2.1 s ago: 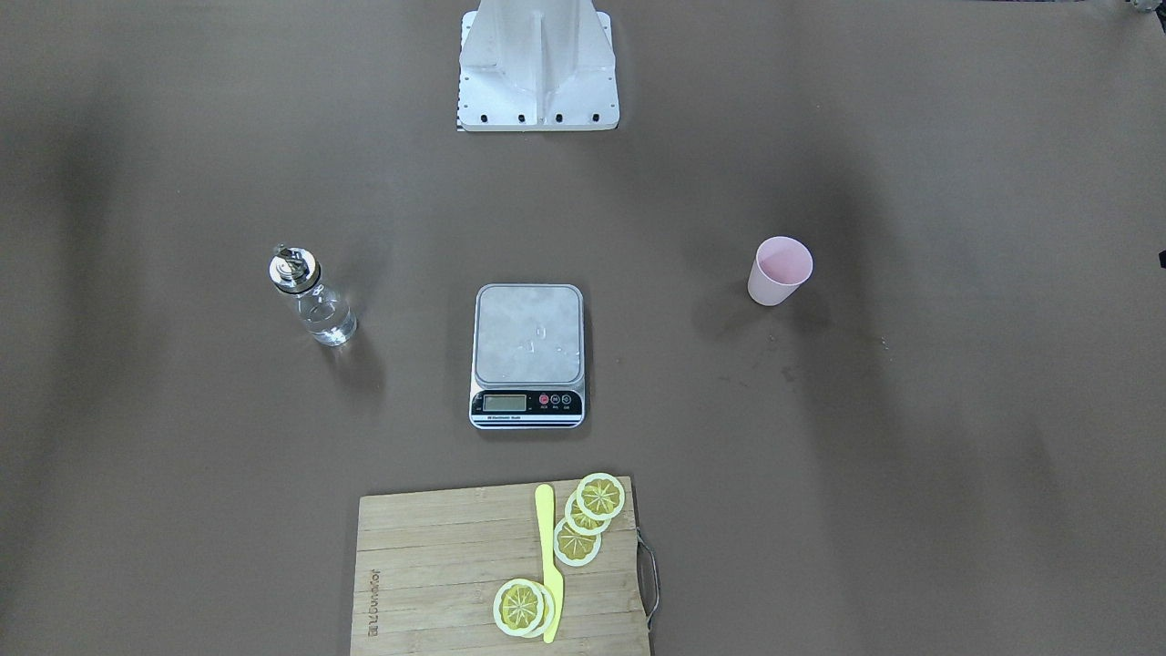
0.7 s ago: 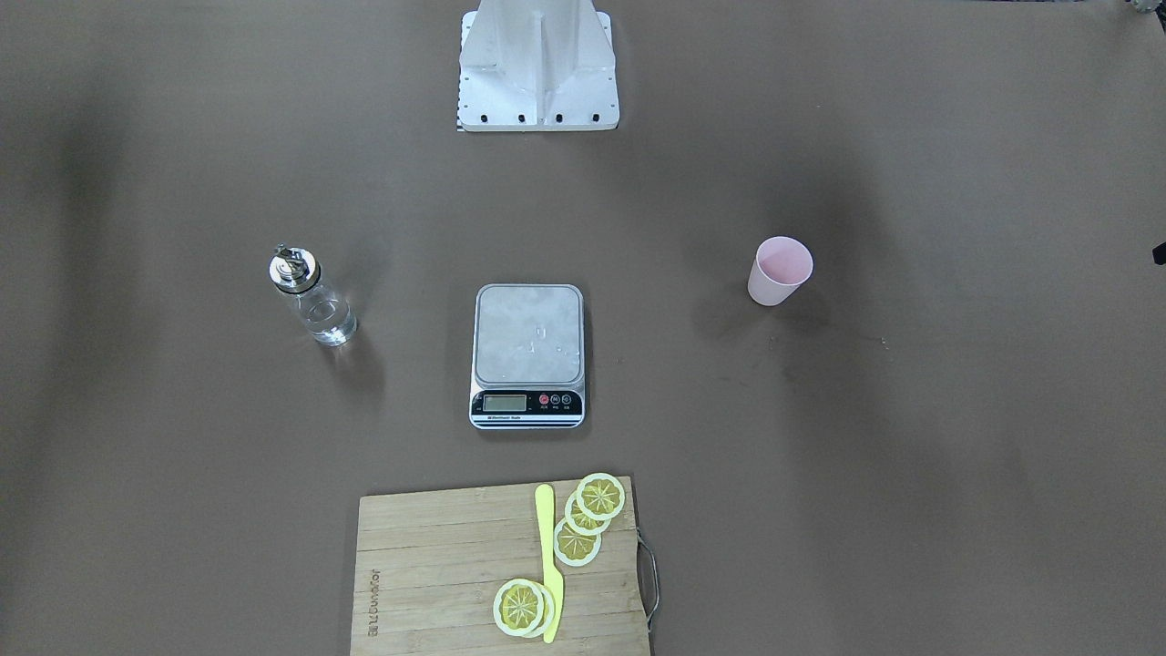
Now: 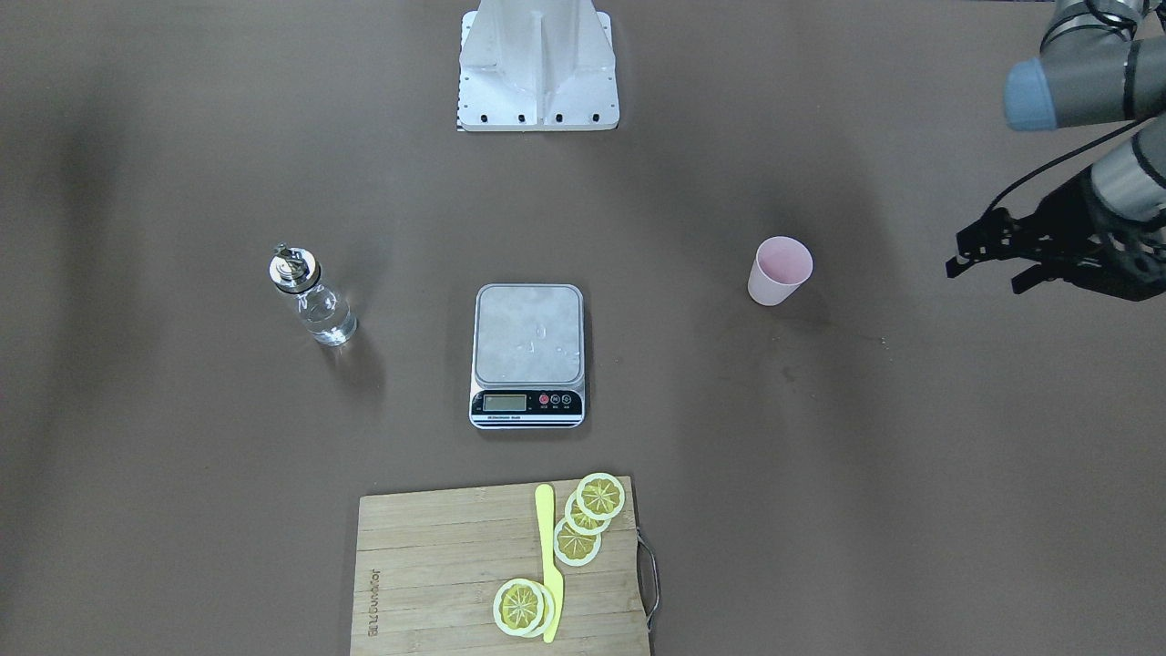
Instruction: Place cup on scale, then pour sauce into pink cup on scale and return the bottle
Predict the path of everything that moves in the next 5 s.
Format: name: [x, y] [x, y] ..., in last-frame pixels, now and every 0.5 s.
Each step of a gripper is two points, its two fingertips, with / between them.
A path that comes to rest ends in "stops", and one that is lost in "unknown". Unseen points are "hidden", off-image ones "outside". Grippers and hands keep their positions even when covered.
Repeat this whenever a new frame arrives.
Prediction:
pink cup: [780, 272] [780, 272] [780, 272] [770, 272] [707, 276] [644, 280] [582, 285] [552, 296] [523, 306] stops
robot's left gripper: [1014, 286]/[953, 270] [882, 279]/[822, 269] [842, 267]/[784, 257] [833, 262]/[786, 254] [801, 259]/[792, 258] [740, 261]/[738, 261] [616, 274]/[614, 274] [568, 296]/[566, 296] [557, 293]/[554, 293] [567, 299]/[538, 297] [636, 299]/[567, 294]
robot's right gripper: outside outside outside outside outside outside outside outside outside outside [86, 186]/[18, 236]

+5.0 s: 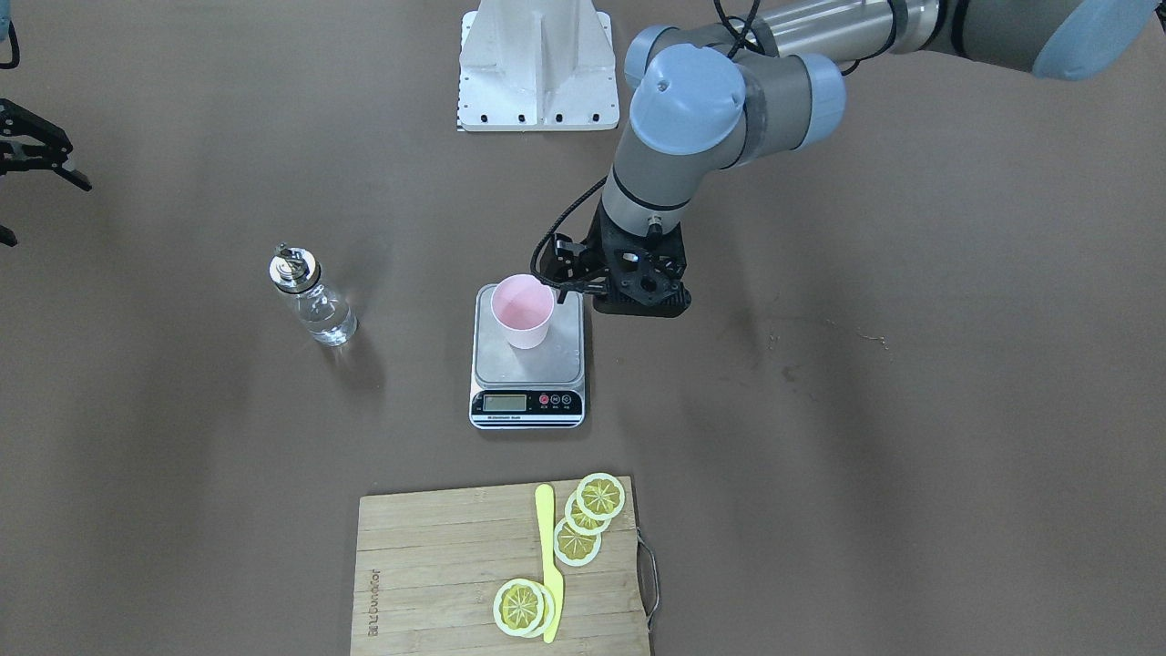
robot's left gripper: [634, 299]/[565, 294] [676, 304]/[606, 301] [726, 313]/[655, 311] [745, 315]/[674, 313] [755, 316]/[683, 315] [761, 319]/[689, 318] stops
robot's right gripper: [83, 187]/[14, 237] [124, 163]/[68, 221] [148, 171]/[101, 230] [180, 201]/[140, 270] [204, 230]/[162, 300] [196, 263]/[154, 331] [189, 280]/[151, 347] [197, 275]/[162, 341] [221, 269]/[192, 333] [256, 259]/[232, 322] [290, 258]/[263, 320]

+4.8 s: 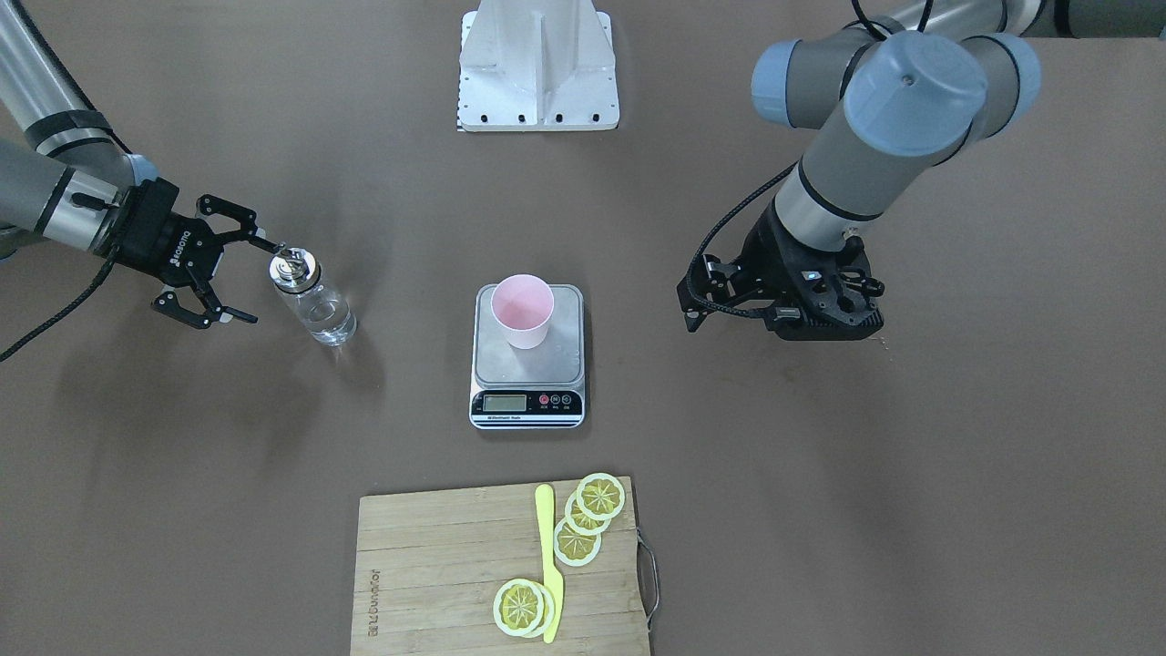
glass bottle with metal spout: [315, 299] [315, 299] [315, 299] [316, 298] [318, 296] [320, 294] [321, 295] [322, 296] [326, 300] [337, 308] [340, 311]
robot's right gripper: [282, 257]/[256, 319] [296, 261]/[268, 322] [301, 266]/[268, 326] [313, 268]/[277, 326] [333, 263]/[295, 319] [344, 264]/[307, 316] [346, 268]/[308, 320] [345, 276]/[308, 323] [346, 285]/[316, 323] [347, 297]/[315, 334] [382, 306]/[348, 344]

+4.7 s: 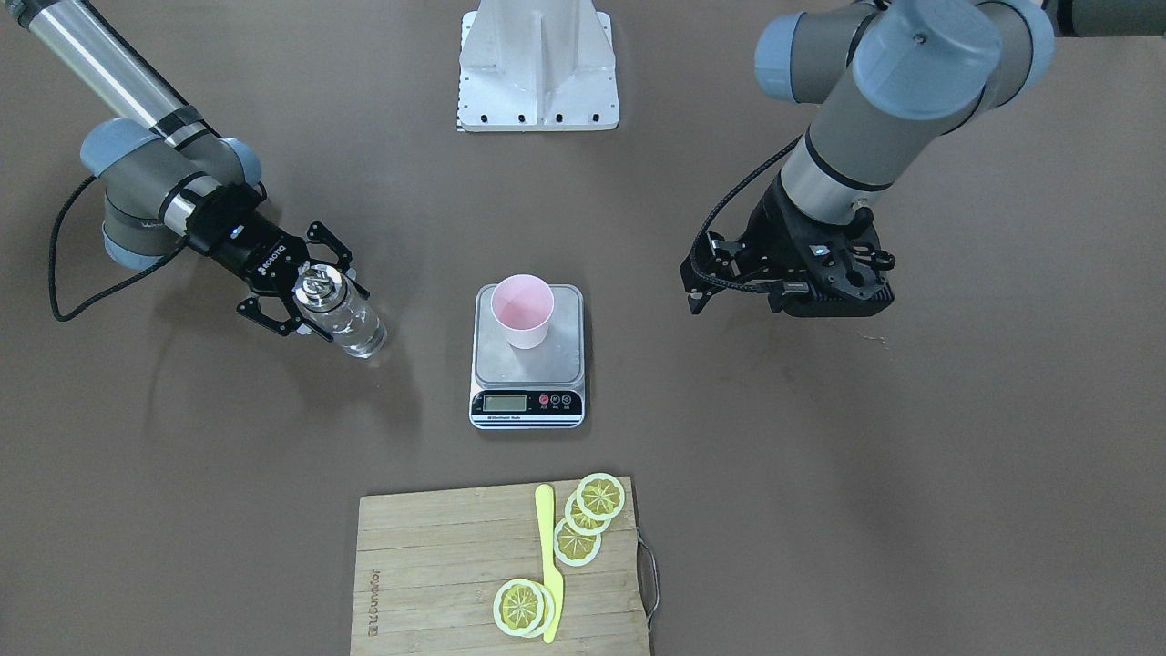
glass bottle with metal spout: [341, 312] [340, 310] [339, 308] [357, 291] [382, 268] [397, 257] [402, 262] [402, 267] [398, 272] stops
robot's left gripper: [771, 305]/[698, 304] [784, 309]/[711, 309] [819, 319]/[745, 318] [858, 328]/[784, 326] [895, 333]/[821, 330] [906, 335]/[832, 332] stops
robot's right gripper: [365, 301]/[332, 340] [384, 307]/[348, 344] [368, 313]/[325, 345] [377, 285]/[333, 313] [414, 265]/[374, 286] [423, 258]/[386, 277] [427, 263]/[391, 282] [423, 271]/[386, 288] [417, 278]/[384, 295] [409, 277]/[379, 294] [405, 275]/[379, 294]

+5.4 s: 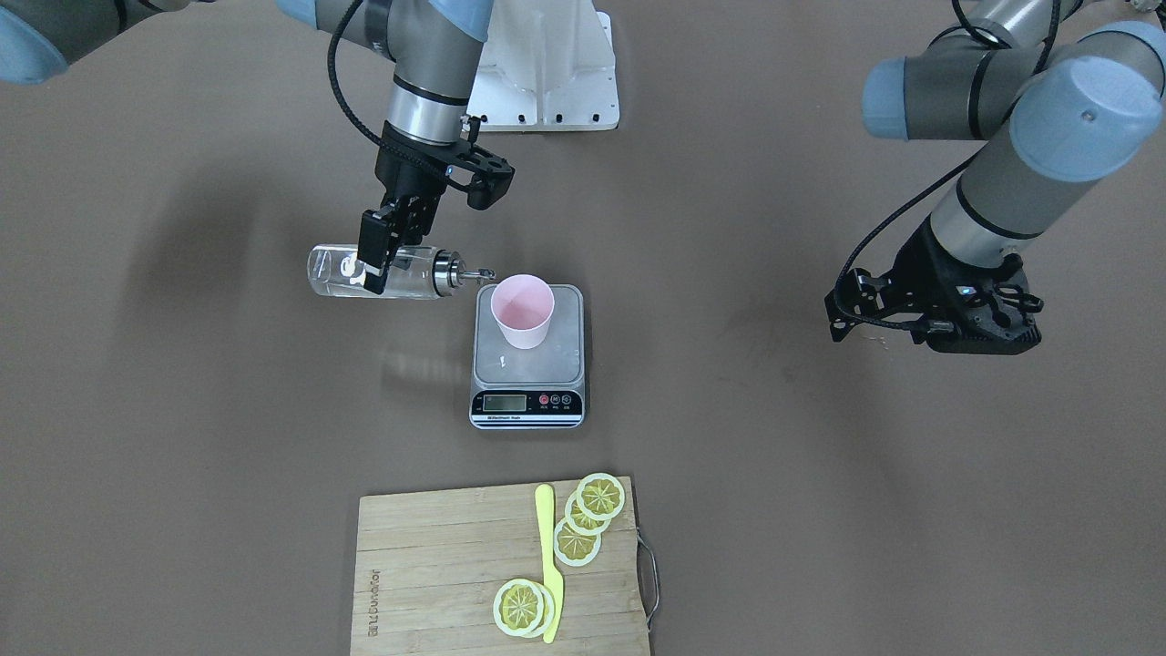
glass bottle with metal spout: [388, 272] [390, 271] [392, 270] [390, 274] [388, 278] [389, 280] [392, 277] [396, 272] [393, 271] [373, 279] [350, 289]
robot's right gripper: [398, 274]/[374, 293] [392, 269]/[369, 289] [398, 270]/[379, 292] [395, 276]/[382, 299] [391, 278]/[380, 302] [390, 280]/[379, 304] [407, 287]/[385, 307] [413, 277]/[379, 296] [420, 273]/[377, 292] [409, 270]/[360, 292] [384, 290]/[338, 316]

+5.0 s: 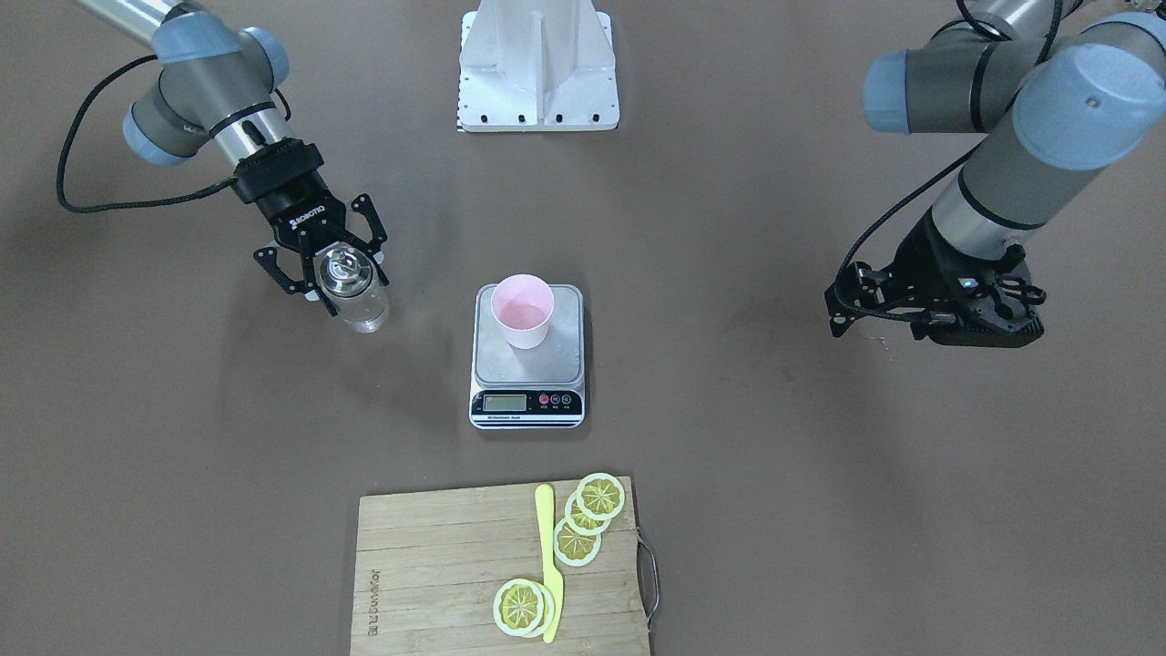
glass bottle with metal spout: [353, 288] [278, 323] [239, 328] [214, 327] [200, 325] [188, 322] stops
robot's right gripper: [387, 287]/[341, 314] [310, 324]/[264, 353] [264, 322]/[218, 352] [243, 323]/[198, 352] [224, 320]/[179, 348] [217, 318]/[171, 347] [218, 311]/[169, 344] [206, 289]/[142, 331] [121, 237]/[54, 279] [0, 279]/outside outside

